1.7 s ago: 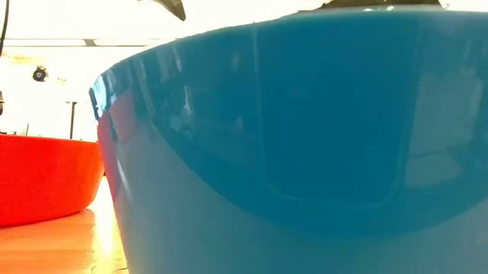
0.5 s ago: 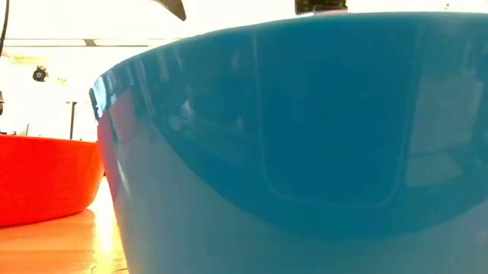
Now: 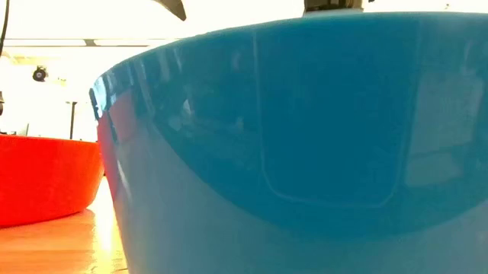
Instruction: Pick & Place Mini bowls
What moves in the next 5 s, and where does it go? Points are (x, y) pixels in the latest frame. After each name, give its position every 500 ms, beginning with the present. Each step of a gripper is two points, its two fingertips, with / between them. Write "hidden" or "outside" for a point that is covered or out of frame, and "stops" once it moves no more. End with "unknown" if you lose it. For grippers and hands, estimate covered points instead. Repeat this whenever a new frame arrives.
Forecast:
robot's left gripper: (184, 17)/(184, 17) (185, 17)/(185, 17) (185, 17)/(185, 17) (185, 17)/(185, 17) (184, 18)/(184, 18) (153, 32)/(153, 32) (126, 54)/(126, 54) (87, 80)/(87, 80) (73, 105)/(79, 105) (57, 137)/(62, 136) (58, 158)/(62, 156)
robot's right gripper: (327, 76)/(327, 76) (324, 95)/(324, 95) (323, 95)/(323, 95) (315, 89)/(313, 94) (317, 65)/(313, 72) (314, 26)/(311, 34) outside/(319, 8) outside/(326, 0) outside stops

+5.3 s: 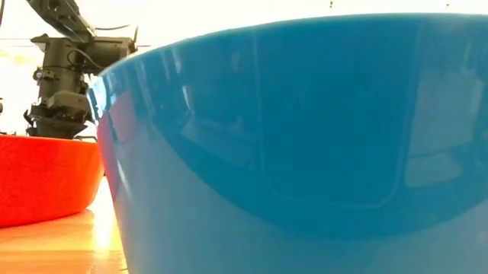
small blue bowl: hidden hidden (92, 85) (154, 45) (213, 17) (252, 13) (257, 16) (252, 19) (252, 28) (255, 40) (255, 43)
robot's left gripper: (52, 169)/(56, 168) (71, 143)/(71, 143) (113, 72)/(113, 72) (163, 40)/(163, 40) (206, 9)/(206, 9) (239, 6)/(239, 6) (244, 10)/(244, 10) (238, 14)/(238, 14) (241, 19)/(240, 18) (242, 28)/(239, 24) (248, 15)/(245, 11)

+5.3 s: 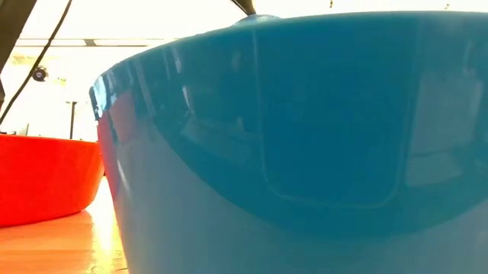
robot's left gripper: (248, 15)/(245, 11) (245, 31)/(243, 27) (246, 24)/(246, 24) (240, 31)/(240, 31) (246, 27)/(244, 24) (253, 2)/outside (248, 8)/(248, 8) (239, 18)/(239, 18) (237, 24)/(237, 24) outside outside

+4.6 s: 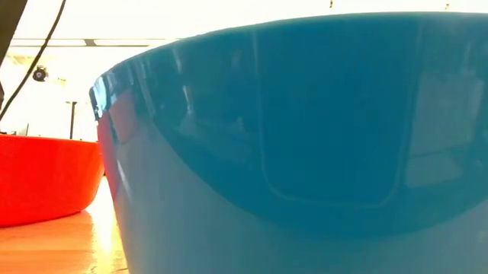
robot's right gripper: outside outside/(350, 5) (383, 34)/(384, 40) (423, 81)/(429, 83) (428, 130)/(435, 130) (422, 150)/(430, 150) (428, 170)/(435, 169) (428, 182)/(433, 180) (420, 168)/(420, 168) (397, 101)/(397, 101) (359, 42)/(359, 42)

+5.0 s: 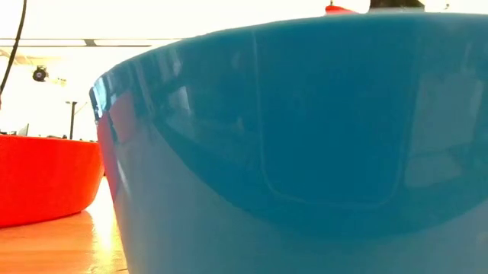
small red bowl: (345, 25) (292, 13) (261, 8) (255, 2) (256, 2) (256, 4) (252, 4) (240, 7) (228, 9) (215, 12) (193, 18)
robot's left gripper: outside outside outside outside outside outside outside outside outside (199, 3)/(199, 3) (189, 5)/(189, 5)
robot's right gripper: (359, 42)/(359, 42) (303, 28)/(303, 28) (274, 16)/(274, 16) (269, 5)/(269, 5) (269, 5)/(269, 5) (269, 6)/(269, 6) (269, 5)/(269, 5) (264, 1)/(270, 2) outside outside outside

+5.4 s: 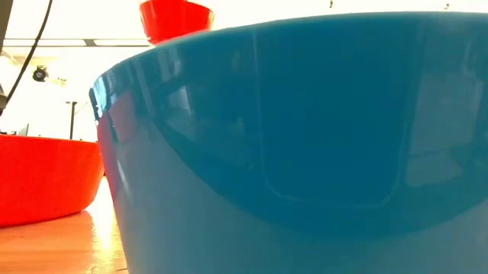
small red bowl: (176, 22) (175, 32) (173, 42) hidden hidden hidden hidden hidden (168, 59) stops
robot's left gripper: (178, 36)/(178, 36) (178, 56)/(178, 56) (181, 57)/(181, 57) (181, 60)/(181, 58) (186, 51)/(185, 46) (184, 41)/(183, 38) (182, 46)/(182, 46) (173, 64)/(173, 64) (183, 35)/(183, 35) (165, 4)/(165, 4) outside

